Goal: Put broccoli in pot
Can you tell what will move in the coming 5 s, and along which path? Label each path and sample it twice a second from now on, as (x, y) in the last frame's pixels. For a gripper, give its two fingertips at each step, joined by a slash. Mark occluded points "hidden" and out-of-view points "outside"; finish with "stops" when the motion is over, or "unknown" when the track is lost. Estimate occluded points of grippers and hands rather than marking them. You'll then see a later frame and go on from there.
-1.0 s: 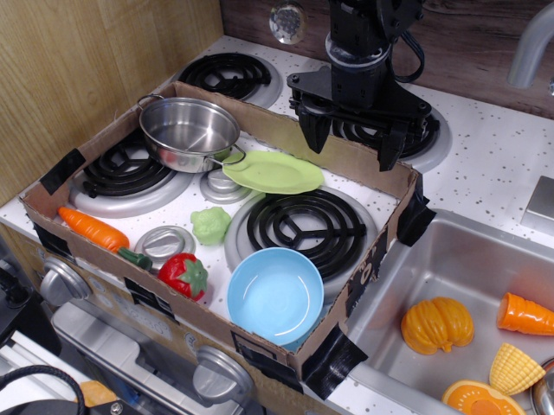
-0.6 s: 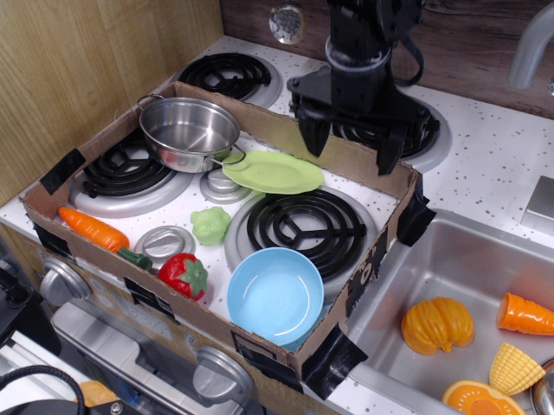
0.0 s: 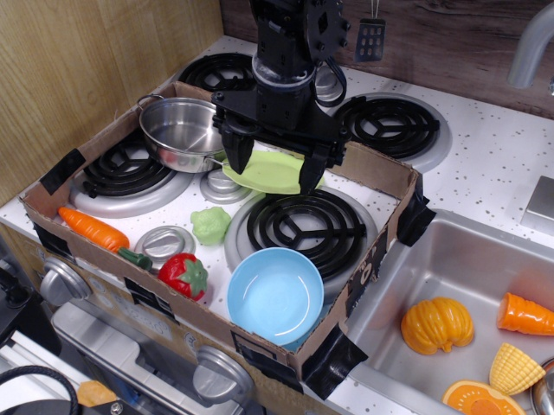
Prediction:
light green toy broccoli: (210, 225) (210, 225) (210, 225) (210, 225) (210, 225) (209, 220) (203, 194) (196, 168) (205, 118) (208, 128) (210, 137)
black robot gripper: (238, 174)/(306, 194) (219, 183)/(285, 205) (194, 206)/(254, 230) (175, 218)/(229, 245) (169, 222)/(216, 252) (164, 220)/(206, 251) (167, 195)/(209, 224) (170, 169)/(211, 197) (184, 119)/(226, 145) (159, 109)/(203, 136) (134, 99)/(179, 126)

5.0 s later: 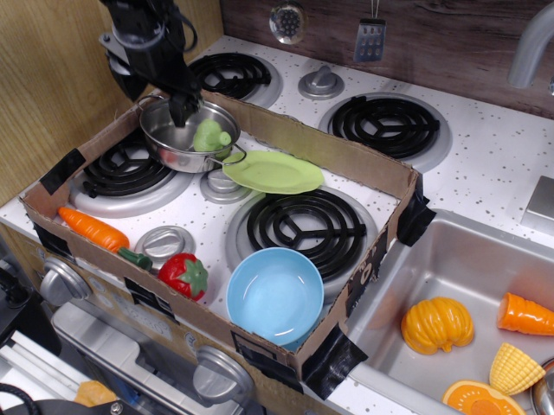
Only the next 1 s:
black robot gripper: (134, 99)/(179, 126) (141, 101)/(186, 128) (149, 103)/(194, 131)

